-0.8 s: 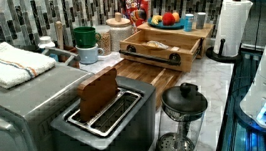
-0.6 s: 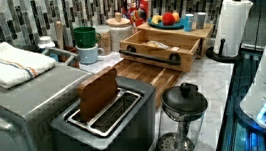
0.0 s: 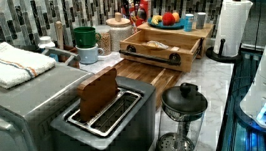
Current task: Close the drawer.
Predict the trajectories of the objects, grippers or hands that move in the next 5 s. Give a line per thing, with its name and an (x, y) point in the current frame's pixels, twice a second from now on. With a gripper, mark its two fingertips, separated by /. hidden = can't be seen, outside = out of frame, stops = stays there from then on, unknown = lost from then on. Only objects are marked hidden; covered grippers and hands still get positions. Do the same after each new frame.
wooden drawer with black handle: (162, 50) (162, 50) (162, 50) (162, 50) (162, 50) (163, 49) (166, 46) (170, 42) (173, 39) stops
black robot gripper: (128, 18)/(136, 16) (120, 26)/(141, 22) (126, 43)/(137, 40) (134, 56)/(137, 53) (137, 65)/(138, 62) (144, 63)/(145, 60) (148, 59)/(150, 56) (152, 55)/(153, 52) (158, 49)/(158, 47) (160, 46)/(161, 44) (160, 46)/(160, 44)

